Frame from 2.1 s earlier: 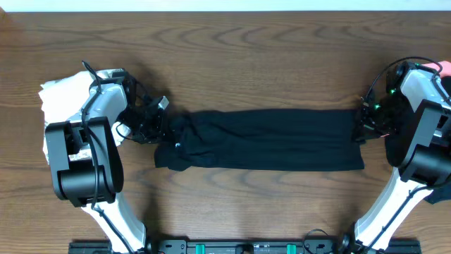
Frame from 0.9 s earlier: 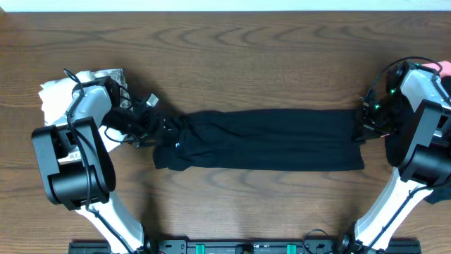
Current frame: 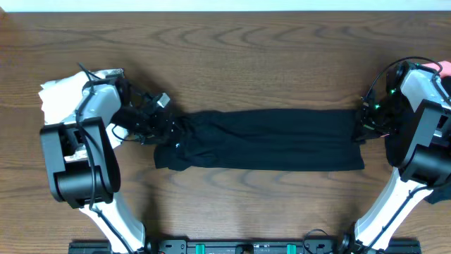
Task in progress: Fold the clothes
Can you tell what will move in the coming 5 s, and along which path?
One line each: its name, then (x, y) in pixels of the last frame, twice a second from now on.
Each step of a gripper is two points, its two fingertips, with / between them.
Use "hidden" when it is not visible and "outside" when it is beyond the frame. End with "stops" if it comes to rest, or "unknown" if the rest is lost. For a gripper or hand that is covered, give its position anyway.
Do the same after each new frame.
black garment: (259, 140) (259, 140) (259, 140) (256, 139) (243, 137) (230, 134) (205, 129) (205, 129) (220, 131) (230, 132) (231, 132)
robot's left gripper: (169, 140)/(186, 136) (171, 141)/(184, 139) (167, 145)/(185, 141) (176, 145)/(185, 144) (179, 147)/(179, 147) (156, 135)/(157, 135) (122, 121)/(123, 121) (145, 114)/(146, 114) (178, 114)/(179, 114) (200, 122)/(204, 123) (203, 120)/(214, 121)
robot's right gripper: (353, 138)/(356, 139) (353, 138)/(356, 139) (353, 138)/(356, 139) (353, 138)/(356, 139) (354, 138)/(354, 138) (366, 112)/(367, 113) (368, 110)/(370, 111) (368, 112)/(369, 113) stops

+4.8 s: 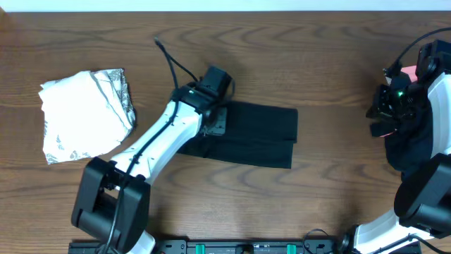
robot's left gripper: (203, 124)/(218, 126) (193, 95)/(195, 95) (210, 103)/(211, 103) (227, 121)/(229, 121) (218, 108)/(222, 108) (217, 131)/(227, 134) (214, 125)/(228, 131) (216, 121)/(218, 122) (219, 97)/(222, 97) (215, 115)/(227, 118) (223, 77)/(224, 77)

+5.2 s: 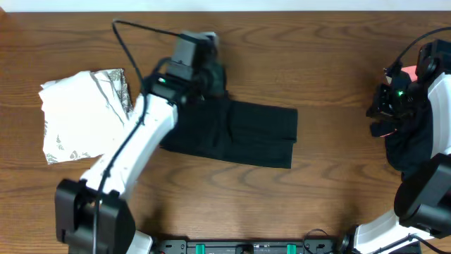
black garment: (228, 128) (229, 130) (229, 131) (229, 131) (228, 131) (228, 131) (228, 131) (227, 131) (240, 130) (276, 128) (292, 123)
robot's left gripper: (221, 75)/(223, 75) (241, 113)/(241, 113) (248, 118)/(249, 117) (220, 93)/(231, 92) (177, 114)/(188, 111) (157, 115)/(169, 111) (155, 116)/(168, 112) (155, 117)/(167, 113) stops
robot's right gripper: (367, 113)/(369, 114) (367, 113)/(369, 114) (367, 113)/(369, 114) (366, 113)/(371, 115) (363, 117)/(368, 119) (335, 128)/(344, 132) (296, 137)/(313, 139) (277, 135)/(294, 137) (275, 141)/(276, 141) (327, 132)/(327, 132) (348, 100)/(348, 100)

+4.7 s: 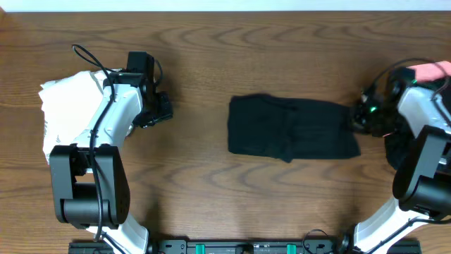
black garment: (290, 128) (292, 119) (272, 127) (258, 133) (250, 145) (246, 152) stops
robot's right gripper: (346, 125)/(346, 125) (313, 95)/(313, 95) (247, 126)/(249, 126) (247, 139)/(248, 138) (236, 163)/(239, 158) (242, 175)/(248, 166) (243, 142)/(249, 136) (239, 126)/(247, 119) (231, 145)/(237, 138) (226, 163)/(230, 155) (218, 152)/(218, 152)

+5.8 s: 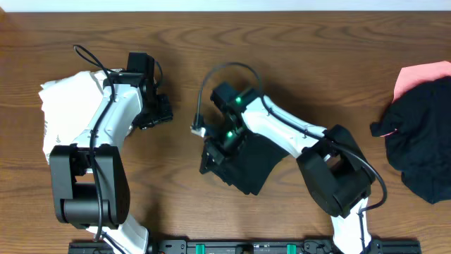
black garment: (246, 152) (246, 152) (246, 152) (245, 152) (243, 152) (243, 152) (242, 152) (241, 152) (240, 152) (239, 151) (222, 134)
robot's left gripper: (154, 122)/(167, 118) (154, 122)/(167, 118) (153, 124)/(169, 119) (188, 123)/(210, 123) (203, 125)/(225, 130) (207, 138)/(228, 140) (215, 141)/(235, 143) (217, 148)/(236, 150) (224, 155)/(234, 156) (228, 157)/(230, 157) (210, 136)/(211, 136)
robot's right gripper: (202, 174)/(202, 174) (208, 184)/(209, 183) (208, 186)/(209, 185) (250, 157)/(251, 156) (269, 156)/(270, 155) (268, 153)/(269, 153) (268, 153)/(269, 152) (266, 150)/(268, 149) (265, 150)/(267, 149) (266, 149)/(267, 149) (282, 115)/(283, 114)

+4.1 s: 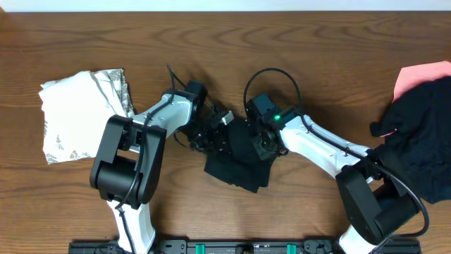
black garment: (240, 152) (239, 150) (212, 125) (160, 88) (122, 86) (88, 92) (87, 92) (85, 92) (83, 93) (78, 97) (73, 102)
robot's left gripper: (228, 156)/(230, 157) (227, 157)/(229, 157) (201, 125)/(203, 125) (152, 89)/(154, 89) (103, 91)/(105, 91) (79, 100)/(80, 99) (62, 92)/(63, 92) (68, 93)/(70, 93) (75, 99)/(76, 99) (62, 103)/(63, 103) (71, 113)/(72, 113)
robot's right gripper: (265, 149)/(267, 149) (269, 150)/(269, 150) (290, 113)/(291, 112) (305, 114)/(306, 114) (306, 115)/(307, 115) (307, 118)/(308, 118) (306, 120)/(307, 120) (303, 123)/(304, 123) (306, 123)/(307, 123) (318, 123)/(319, 123) (318, 123)/(319, 123)

